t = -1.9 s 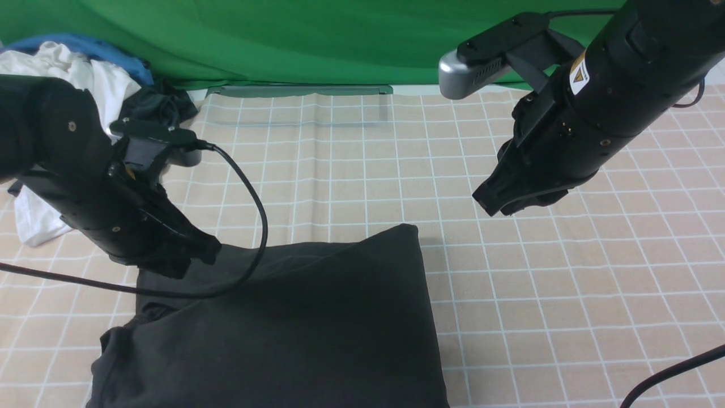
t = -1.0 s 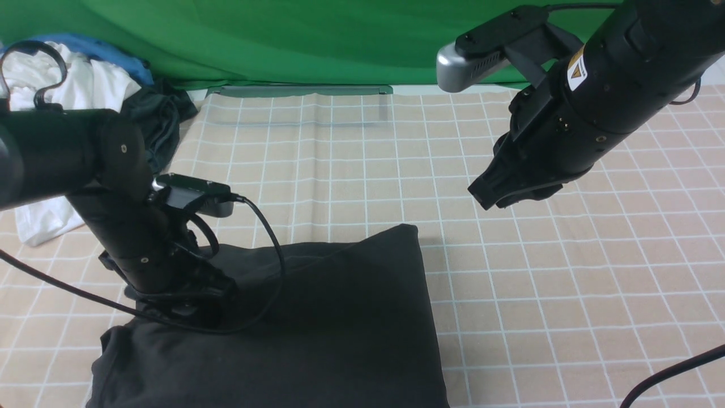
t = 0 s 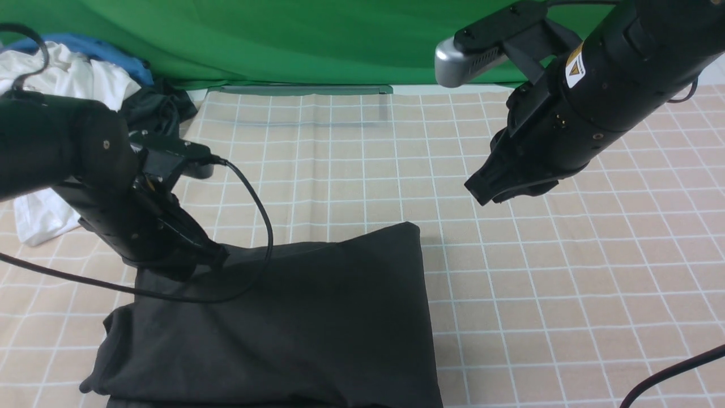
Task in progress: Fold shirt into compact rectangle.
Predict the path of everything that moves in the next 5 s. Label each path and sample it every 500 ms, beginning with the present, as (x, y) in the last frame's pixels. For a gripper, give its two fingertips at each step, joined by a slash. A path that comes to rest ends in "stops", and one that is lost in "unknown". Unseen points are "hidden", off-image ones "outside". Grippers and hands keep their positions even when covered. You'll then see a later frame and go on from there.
dark gray shirt: (281, 329) (281, 329) (281, 329) (281, 329) (283, 329) (283, 329) (283, 329) (283, 329) (283, 327) (325, 291) (367, 263)
robot's left gripper: (187, 272)/(189, 273) (188, 244)/(203, 246) (189, 375)/(191, 375) (273, 348)/(274, 348) (315, 406)/(317, 406) (192, 346)/(194, 346) (176, 364)/(178, 364) (130, 324)/(132, 324) (107, 331)/(109, 331) stops
robot's right gripper: (493, 190)/(496, 188) (494, 206)/(496, 204) (483, 222)/(486, 220) (485, 227)/(488, 225) (486, 226)/(489, 224) (458, 240)/(461, 238) (436, 225)/(440, 223) (407, 220)/(450, 206) (389, 247)/(404, 243) (435, 154)/(440, 154) (503, 157)/(529, 150)

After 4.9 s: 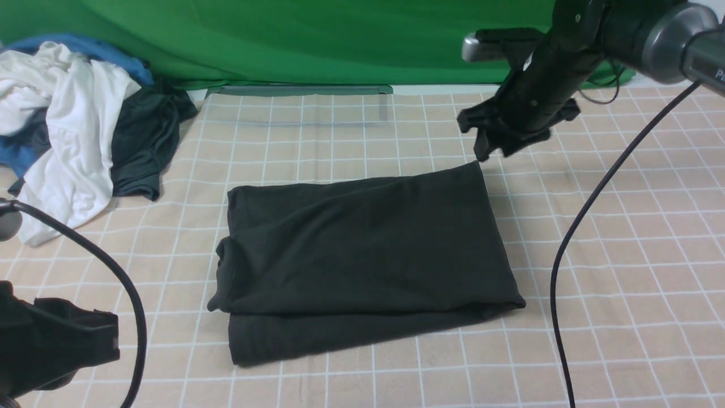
robot's left gripper: (107, 329)/(109, 329) (100, 326)/(102, 326) (100, 324)/(102, 324) (105, 325)/(107, 325) (101, 290)/(103, 290) (88, 260)/(90, 260) (31, 323)/(34, 323) (23, 344)/(25, 344) stops
robot's right gripper: (478, 154)/(504, 151) (597, 49)/(601, 48) outside outside outside outside outside outside outside outside outside

